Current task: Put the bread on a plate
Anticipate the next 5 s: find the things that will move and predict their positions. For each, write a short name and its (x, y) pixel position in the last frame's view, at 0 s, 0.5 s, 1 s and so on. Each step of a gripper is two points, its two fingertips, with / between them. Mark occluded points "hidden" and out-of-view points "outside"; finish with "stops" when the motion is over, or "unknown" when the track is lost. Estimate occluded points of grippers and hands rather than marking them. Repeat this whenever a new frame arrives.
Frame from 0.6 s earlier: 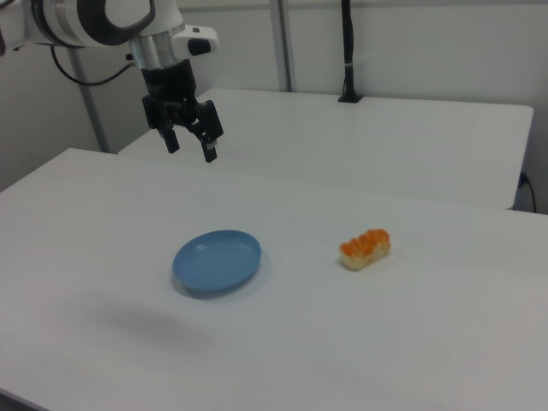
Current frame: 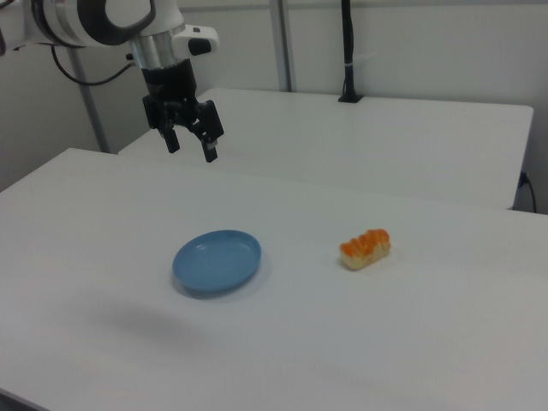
gripper: (210, 159)/(176, 151) (210, 159)/(176, 151) (210, 161)/(175, 154) (215, 163)/(181, 155) (214, 162)/(180, 154) (239, 170)/(205, 161) (322, 205)/(290, 192) (353, 222)/(334, 199) (358, 229)/(348, 202) (365, 238)/(352, 212) (368, 250)/(352, 227)

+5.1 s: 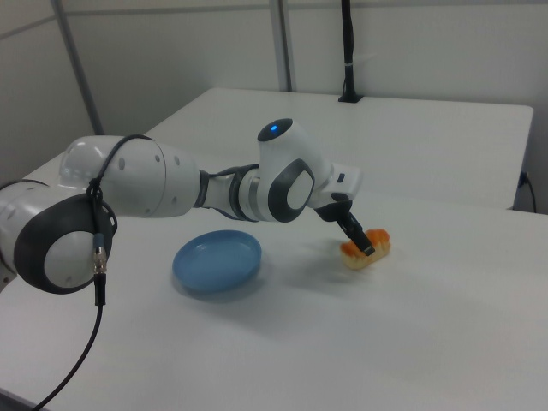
orange-topped bread roll: (366, 249) (367, 250) (368, 251) (368, 232) (333, 217) (273, 217) (240, 232) (219, 246) (216, 253) (213, 260) (213, 260)
gripper: (369, 251)/(352, 229) (378, 260)/(359, 240) (377, 261)/(365, 250) (381, 244)/(370, 234) (351, 220)/(340, 211) (278, 223)/(267, 215) (241, 236)/(231, 228) (225, 258)/(214, 251) (228, 262)/(209, 249) (228, 237)/(208, 225) (222, 191)/(193, 180)

